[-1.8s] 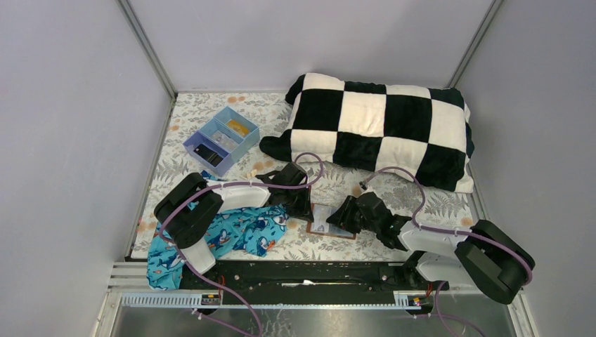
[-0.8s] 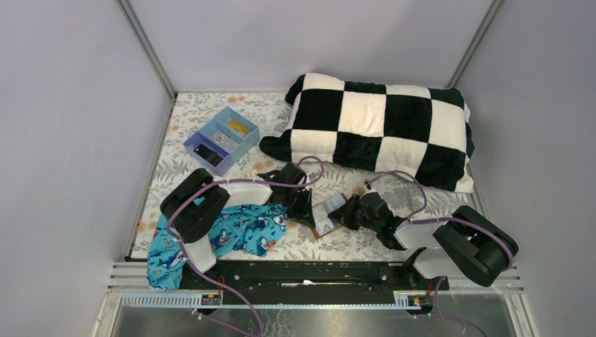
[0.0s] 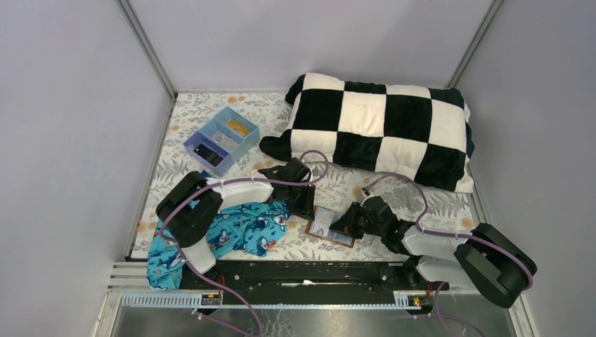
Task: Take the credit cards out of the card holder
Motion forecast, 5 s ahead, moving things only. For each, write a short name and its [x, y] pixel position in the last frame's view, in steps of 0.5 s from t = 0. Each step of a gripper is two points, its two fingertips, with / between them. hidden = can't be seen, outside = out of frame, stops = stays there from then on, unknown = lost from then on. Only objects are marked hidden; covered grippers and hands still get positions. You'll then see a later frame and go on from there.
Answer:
brown card holder: [332, 226] [335, 227] [336, 229] [337, 230] [336, 229] [336, 229] [339, 229] [341, 230] [347, 231] [354, 233] [355, 231]
silver credit card: [321, 222] [324, 223] [327, 224] [327, 224] [326, 223] [326, 223] [329, 223] [331, 225] [337, 228] [344, 231] [345, 230]
robot's left gripper: [310, 218]/[315, 219] [313, 217]/[318, 218] [318, 216]/[318, 216] [316, 215]/[319, 215] [316, 216]/[321, 217] [319, 219]/[322, 219] [322, 220]/[322, 220] [323, 220]/[323, 220] [331, 230]/[331, 230] [336, 231]/[336, 231] [337, 231]/[337, 231]
robot's right gripper: [330, 227]/[332, 228] [332, 223]/[335, 225] [331, 222]/[335, 225] [333, 224]/[336, 226] [331, 223]/[335, 225] [331, 223]/[334, 225] [333, 223]/[338, 226] [350, 220]/[354, 223] [352, 225]/[355, 227] stops

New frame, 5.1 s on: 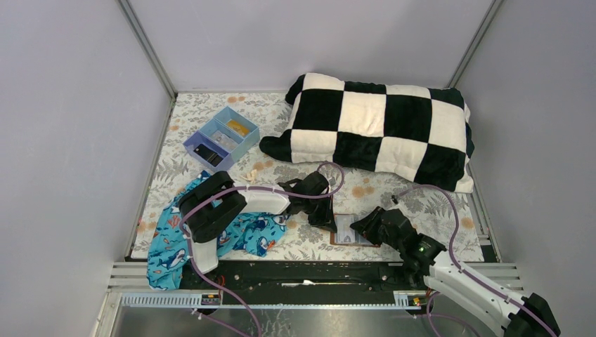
robot's left gripper: [338, 232]/[338, 232] [337, 233]/[337, 233] [336, 234]/[336, 234] [335, 236]/[335, 236] [335, 236]/[335, 236] [332, 229]/[332, 229] [330, 227]/[330, 227] [331, 227]/[331, 227] [330, 227]/[330, 227] [330, 226]/[330, 226] [326, 221]/[326, 221]

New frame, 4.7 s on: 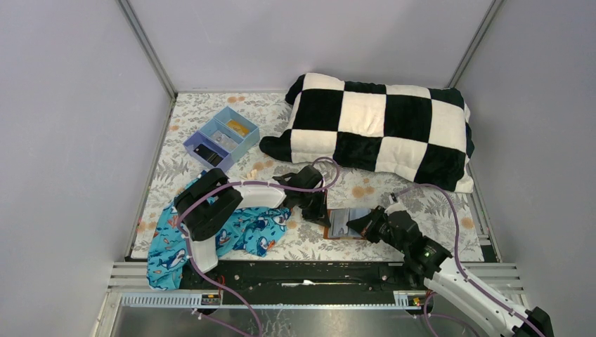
brown card holder: [349, 223] [343, 225] [337, 226] stops
robot's left gripper: [330, 225]/[330, 225] [324, 220]/[324, 220] [317, 219]/[317, 219] [313, 210]/[317, 210] [328, 223]/[332, 224] stops

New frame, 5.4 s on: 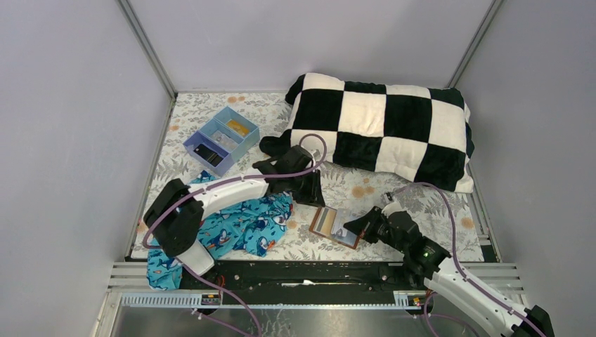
silver credit card: [342, 226] [330, 223] [313, 206] [296, 182] [279, 158] [250, 139] [222, 136] [226, 140] stops
robot's left gripper: [320, 205]/[326, 205] [310, 206]/[325, 203] [312, 212]/[325, 208] [318, 207]/[318, 207] [293, 170]/[293, 170] [248, 133]/[248, 133] [222, 134]/[222, 134] [224, 137]/[226, 133] [214, 136]/[225, 118] [232, 127]/[251, 119] [226, 170]/[251, 168]
robot's right gripper: [344, 225]/[344, 225] [334, 222]/[334, 222] [322, 213]/[322, 213] [319, 210]/[320, 210] [326, 203]/[338, 208] [342, 198]/[363, 207] [339, 177]/[361, 188] [342, 175]/[364, 186] [342, 171]/[363, 183] [347, 162]/[373, 170] [368, 179]/[396, 186]

